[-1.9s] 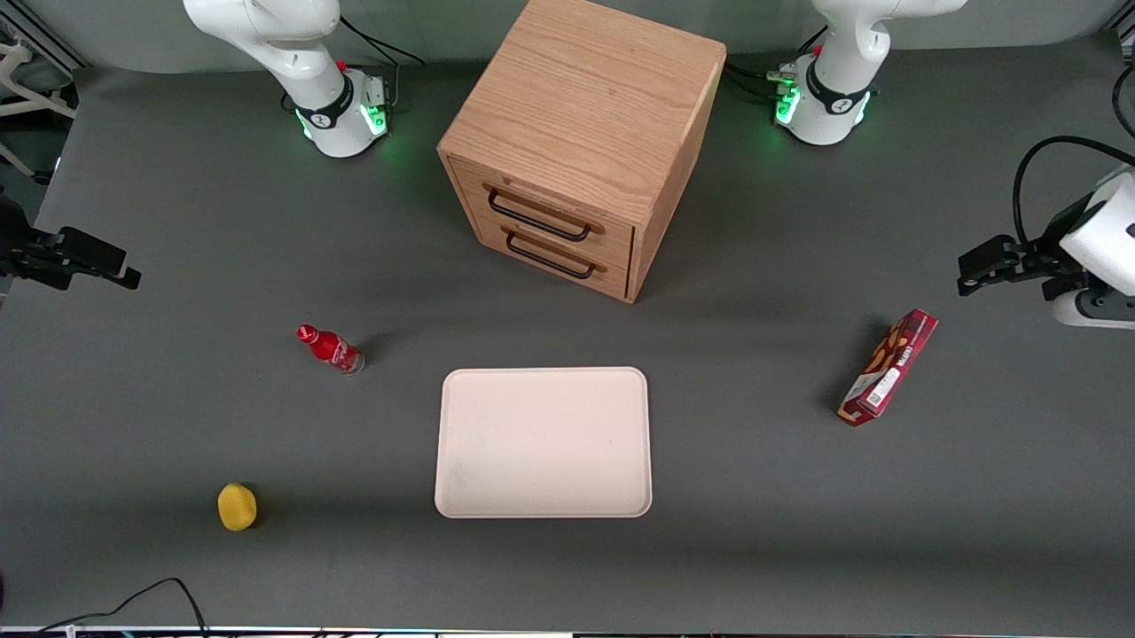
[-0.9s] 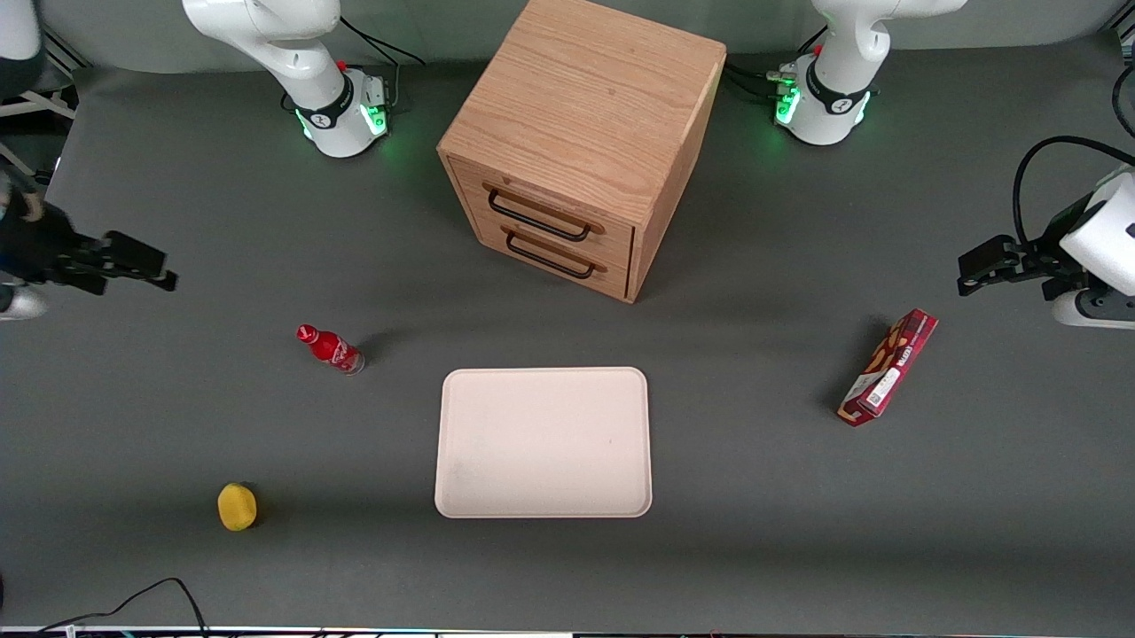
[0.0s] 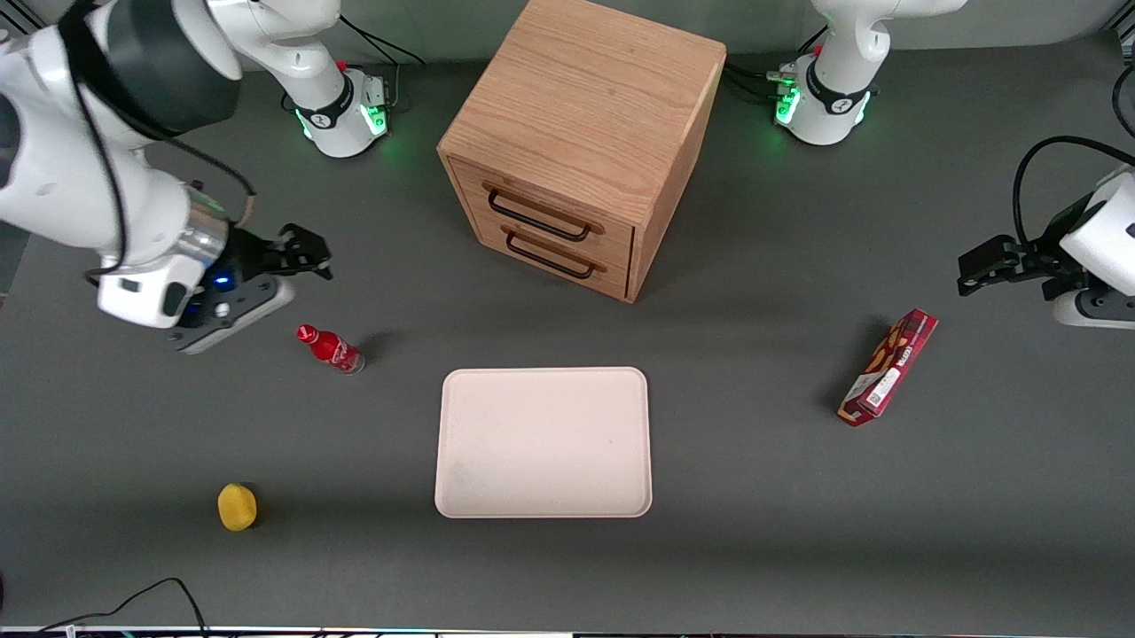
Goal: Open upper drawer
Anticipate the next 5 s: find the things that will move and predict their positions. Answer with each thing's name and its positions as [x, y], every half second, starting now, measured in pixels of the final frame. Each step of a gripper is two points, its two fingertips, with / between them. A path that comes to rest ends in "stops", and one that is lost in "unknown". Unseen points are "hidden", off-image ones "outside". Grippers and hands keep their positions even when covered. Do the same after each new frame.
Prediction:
gripper: [268, 309]/[327, 275] [309, 318]/[361, 275] [339, 318]/[384, 270] [394, 309]/[433, 259] [442, 287]/[476, 236] [478, 274]/[510, 224] [494, 273]/[524, 223] [506, 263]/[535, 213] stops

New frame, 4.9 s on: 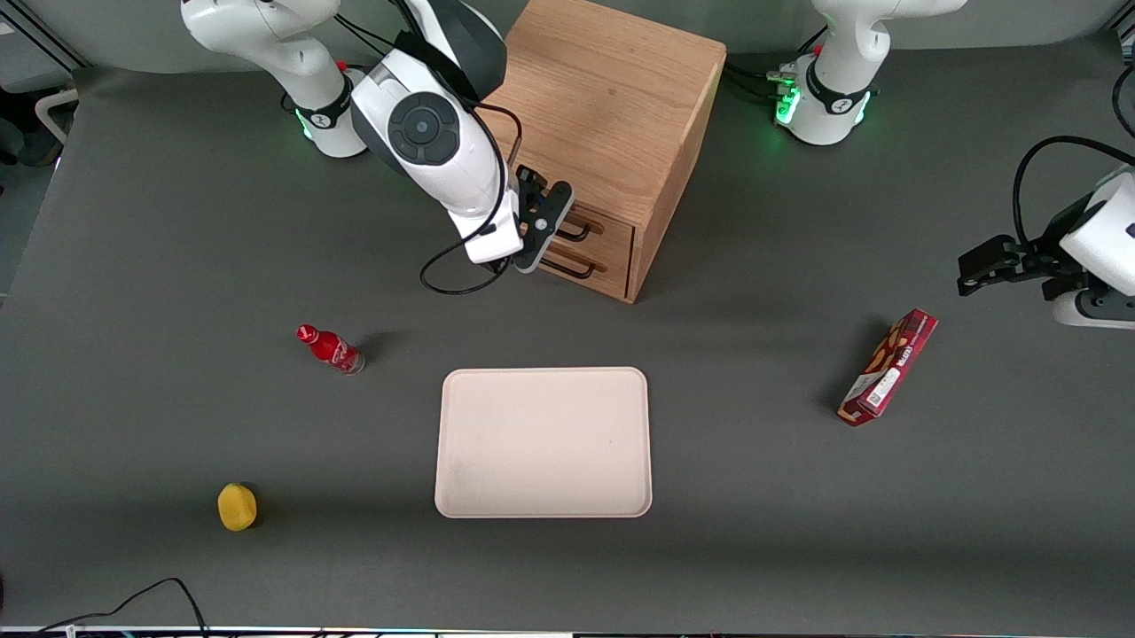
wooden upper drawer with black handle: [573, 151] [573, 151] [573, 151] [573, 151] [573, 151] [569, 160] [560, 177] [549, 196] [540, 213] [531, 230] [523, 244]
gripper: [510, 258]/[538, 209] [511, 261]/[539, 213] [508, 267]/[537, 219] [511, 269]/[539, 222] [516, 275]/[544, 228] [511, 289]/[541, 243] [500, 312]/[531, 266] [491, 330]/[524, 284] [480, 346]/[514, 301] [464, 370]/[500, 325] [453, 387]/[489, 342]

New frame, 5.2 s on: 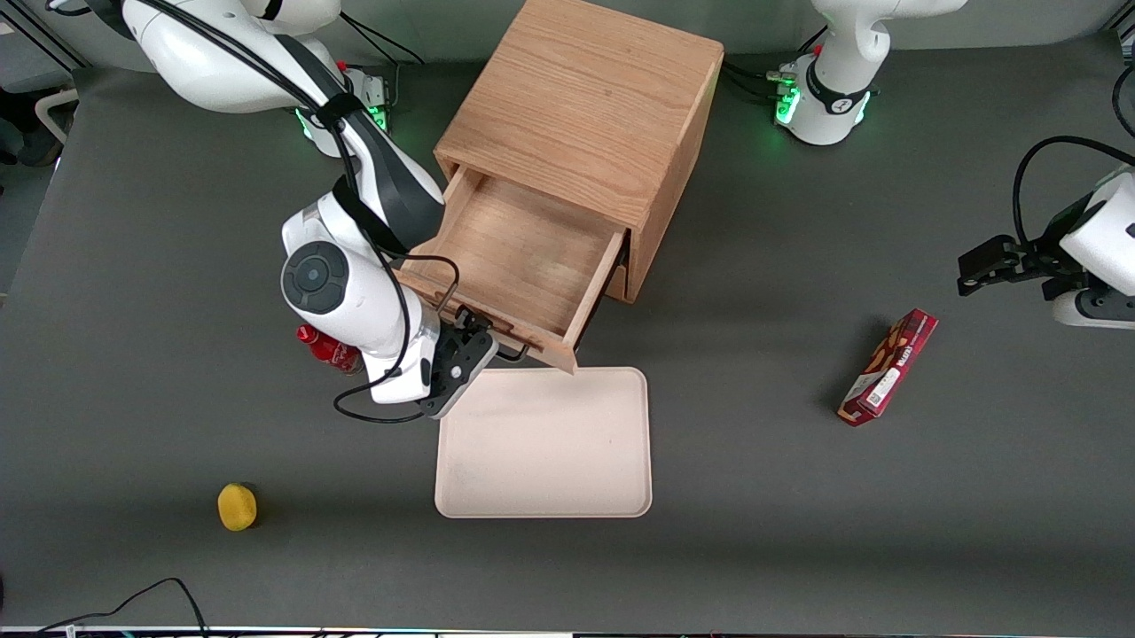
wooden upper drawer with black handle: [520, 250] [511, 262] [503, 275] stops
gripper: [450, 393]/[486, 348] [439, 407]/[477, 362] [427, 424]/[465, 379] [421, 432]/[459, 387] [415, 432]/[453, 387] [403, 424]/[440, 378] [393, 421]/[432, 372] [346, 403]/[392, 350] [199, 347]/[256, 300] [113, 268]/[175, 246] [81, 248]/[143, 242]

